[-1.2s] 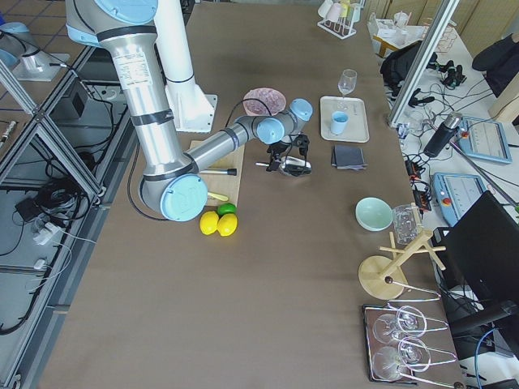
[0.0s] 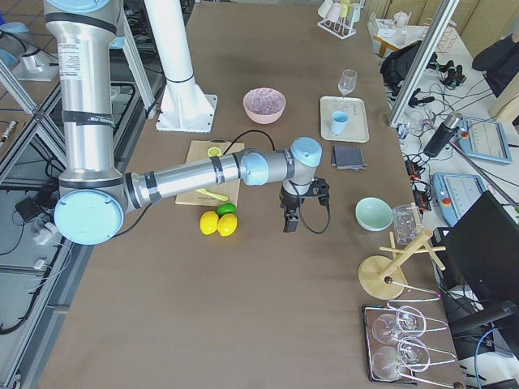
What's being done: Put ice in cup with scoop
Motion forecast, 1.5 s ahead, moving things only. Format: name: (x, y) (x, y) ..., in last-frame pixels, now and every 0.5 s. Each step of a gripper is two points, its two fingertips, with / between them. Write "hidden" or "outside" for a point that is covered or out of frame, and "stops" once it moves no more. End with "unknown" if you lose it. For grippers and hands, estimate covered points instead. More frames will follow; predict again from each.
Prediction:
robot's right gripper: (283, 225)/(286, 249) (274, 256)/(273, 284) stops

